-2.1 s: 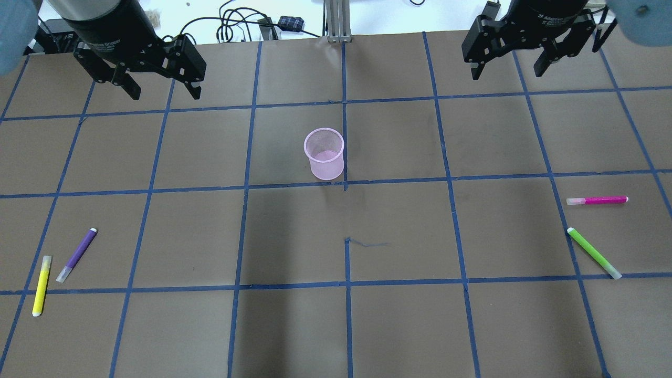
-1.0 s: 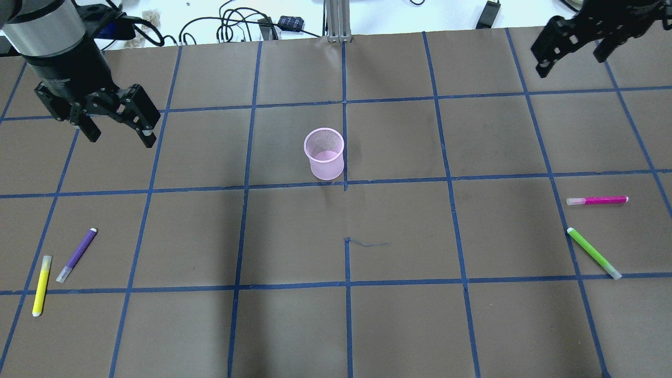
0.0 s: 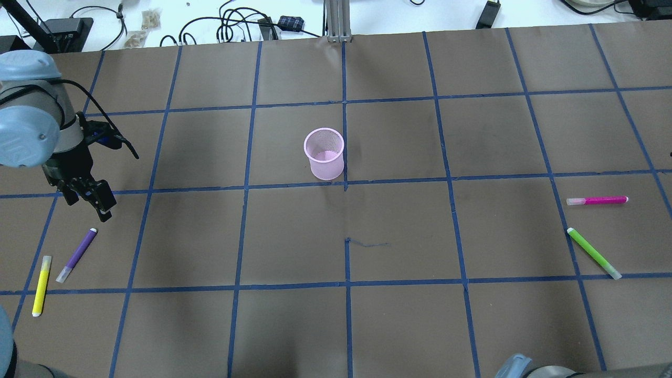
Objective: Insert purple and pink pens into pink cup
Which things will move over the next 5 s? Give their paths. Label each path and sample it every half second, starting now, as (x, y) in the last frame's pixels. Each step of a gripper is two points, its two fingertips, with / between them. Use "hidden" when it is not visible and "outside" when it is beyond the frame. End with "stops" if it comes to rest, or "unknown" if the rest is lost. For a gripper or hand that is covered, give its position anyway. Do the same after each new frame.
purple pen: (77, 255) (77, 255) (77, 255) (77, 255) (77, 255) (76, 255) (77, 246) (79, 231) (82, 222) (86, 214) (97, 205)
pink pen: (597, 201) (597, 201) (597, 201) (597, 201) (597, 200) (597, 198) (608, 188) (626, 170) (586, 143) (519, 119) (453, 109)
robot's left gripper: (76, 204)/(107, 218) (78, 210)/(106, 226) (81, 222)/(106, 237) (80, 227)/(104, 242) (78, 232)/(100, 244) (87, 236)/(96, 241) (90, 225)/(95, 228) (91, 212)/(97, 215) (96, 203)/(101, 206) (97, 190)/(103, 192) (108, 179)/(113, 181)
robot's right gripper: outside (658, 177)/(649, 139) (634, 191)/(622, 157) (623, 202)/(609, 170) (616, 206)/(603, 180) (609, 200)/(604, 190) (611, 197)/(608, 191) (642, 174)/(638, 168) (607, 134)/(604, 127) (520, 114)/(519, 107) (441, 112)/(442, 105)

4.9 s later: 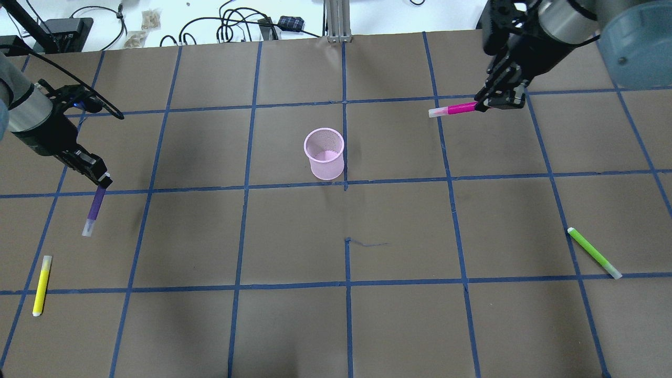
purple pen: (96, 206) (105, 203) (109, 198) (112, 193) (115, 186) (118, 178) (153, 145) (233, 104) (288, 96) (313, 104) (318, 121)
pink pen: (461, 108) (391, 118) (351, 125) (339, 135) (332, 148) stops
robot's left gripper: (106, 180)/(112, 182) (110, 180)/(115, 181) (109, 177)/(114, 177) (112, 170)/(116, 170) (115, 162)/(119, 162) (117, 150)/(121, 150) (150, 117)/(155, 117) (223, 79)/(229, 78) (280, 70)/(287, 68) (304, 81)/(311, 79) (306, 98)/(312, 96)
robot's right gripper: (450, 111)/(451, 104) (386, 120)/(388, 114) (353, 126)/(354, 119) (347, 134)/(348, 128) (342, 143)/(342, 135) (361, 128)/(364, 101) (428, 99)/(438, 71) (477, 109)/(503, 84) (445, 96)/(496, 84) (437, 88)/(489, 81) (443, 89)/(496, 85)

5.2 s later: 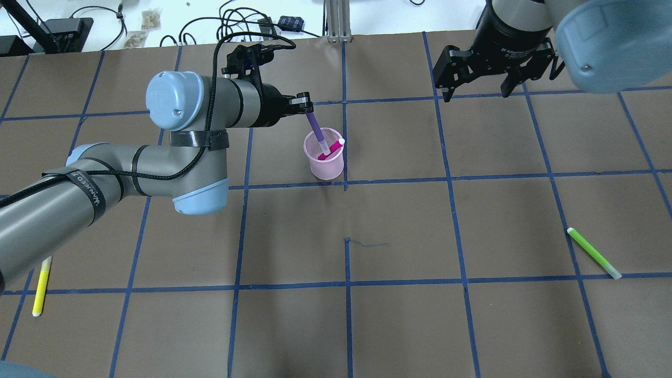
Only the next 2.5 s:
purple pen: (317, 129) (316, 136) (320, 147) stops
robot's left gripper: (305, 108)/(312, 106) (303, 111)/(310, 110) (287, 107)/(315, 100) (253, 81)/(293, 66) (150, 110)/(205, 108) (134, 108)/(190, 103)

